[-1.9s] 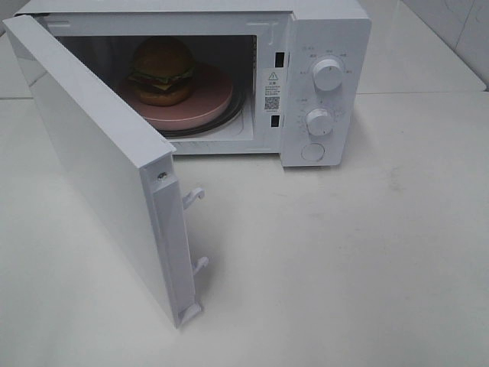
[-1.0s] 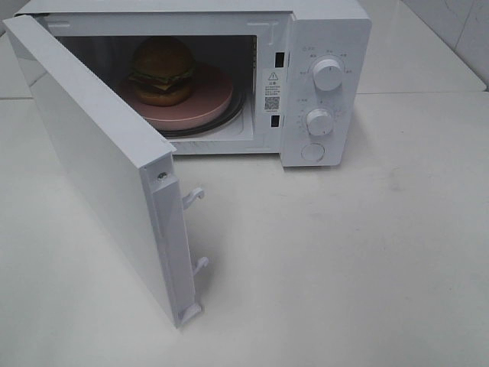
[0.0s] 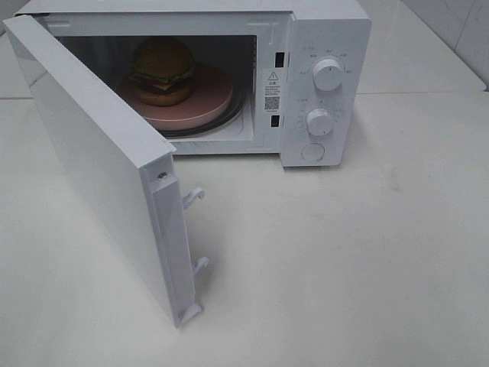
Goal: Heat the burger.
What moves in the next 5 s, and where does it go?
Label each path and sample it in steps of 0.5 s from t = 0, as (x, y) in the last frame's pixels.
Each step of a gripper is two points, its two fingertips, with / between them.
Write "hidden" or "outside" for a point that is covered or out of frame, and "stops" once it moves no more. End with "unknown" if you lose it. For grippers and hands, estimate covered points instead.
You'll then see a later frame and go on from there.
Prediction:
white microwave door: (105, 161) (105, 161) (105, 161) (105, 161) (105, 161) (105, 161) (105, 161) (124, 147) (148, 121) (156, 104) (157, 98)
left gripper: outside outside outside outside outside outside outside (96, 125)/(98, 131) (163, 109)/(166, 114) (213, 87)/(216, 91) (236, 73)/(240, 76)

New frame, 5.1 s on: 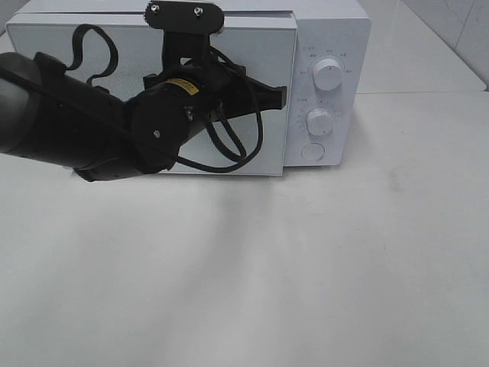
left gripper: (239, 71)/(244, 73) (239, 72)/(244, 74) (233, 76)/(237, 78) (217, 114)/(222, 116) (217, 216)/(224, 212) (117, 216)/(125, 209) (25, 187)/(33, 179) outside outside outside outside

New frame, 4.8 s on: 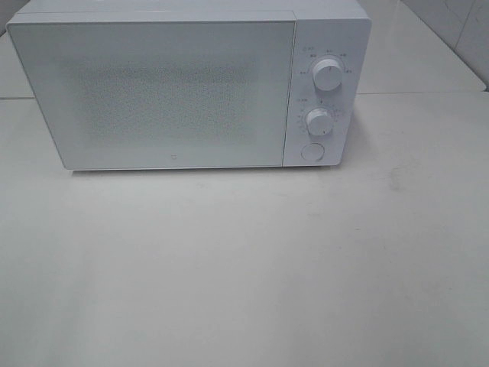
right gripper: outside outside outside outside outside outside outside outside outside (435, 88)/(474, 83) (396, 106)/(443, 105)

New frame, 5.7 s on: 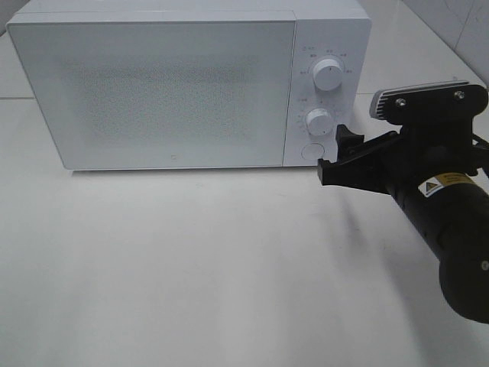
right gripper: (341, 132)/(399, 135) (316, 125)/(373, 127) (292, 119)/(347, 119) (296, 118)/(344, 119) (302, 119)/(336, 119) (306, 120)/(332, 120) (308, 116)/(330, 124) (313, 111)/(324, 131) (317, 110)/(318, 133) stops

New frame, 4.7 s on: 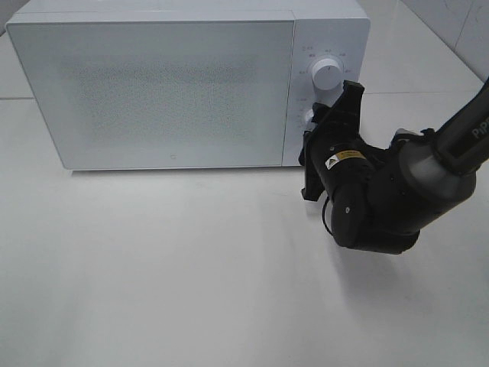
right gripper: (319, 109)/(316, 134) (319, 109)/(316, 135) (318, 96)/(317, 144) (313, 116)/(332, 151) (335, 137)/(362, 163) (397, 159)/(414, 181) (459, 182)/(465, 200) outside outside outside outside

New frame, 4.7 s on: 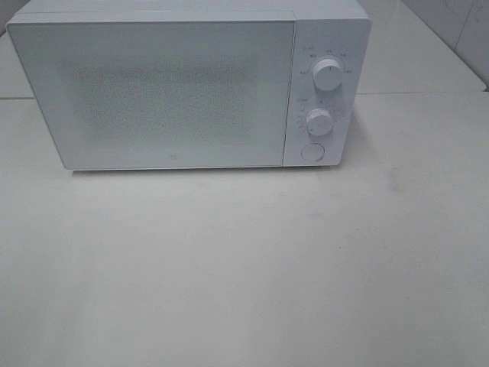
right gripper: outside outside outside (452, 112)/(487, 96) (432, 123)/(487, 112) (418, 154)/(482, 149) (396, 189)/(458, 184) (371, 205)/(433, 200) (335, 174)/(396, 171) (335, 165)/(384, 173) (353, 145)/(359, 187)

